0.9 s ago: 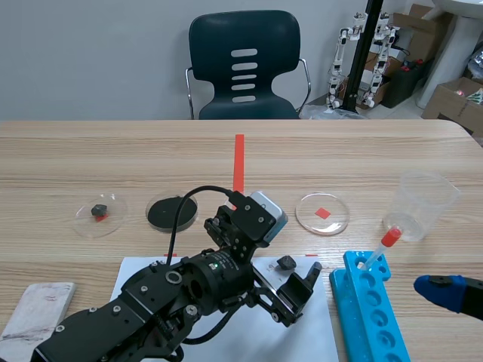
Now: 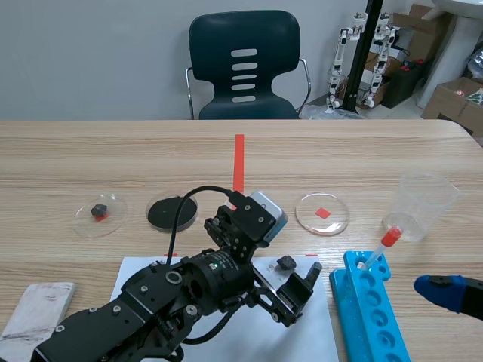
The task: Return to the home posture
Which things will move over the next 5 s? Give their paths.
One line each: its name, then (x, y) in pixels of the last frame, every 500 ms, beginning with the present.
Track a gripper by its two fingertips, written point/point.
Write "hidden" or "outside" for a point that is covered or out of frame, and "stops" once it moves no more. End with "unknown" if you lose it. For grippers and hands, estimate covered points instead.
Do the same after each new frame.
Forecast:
robot's left gripper: (269, 227)/(312, 263) (248, 221)/(289, 258) (156, 207)/(197, 259) (67, 221)/(121, 282) (62, 248)/(115, 318) (61, 244)/(115, 313) stops

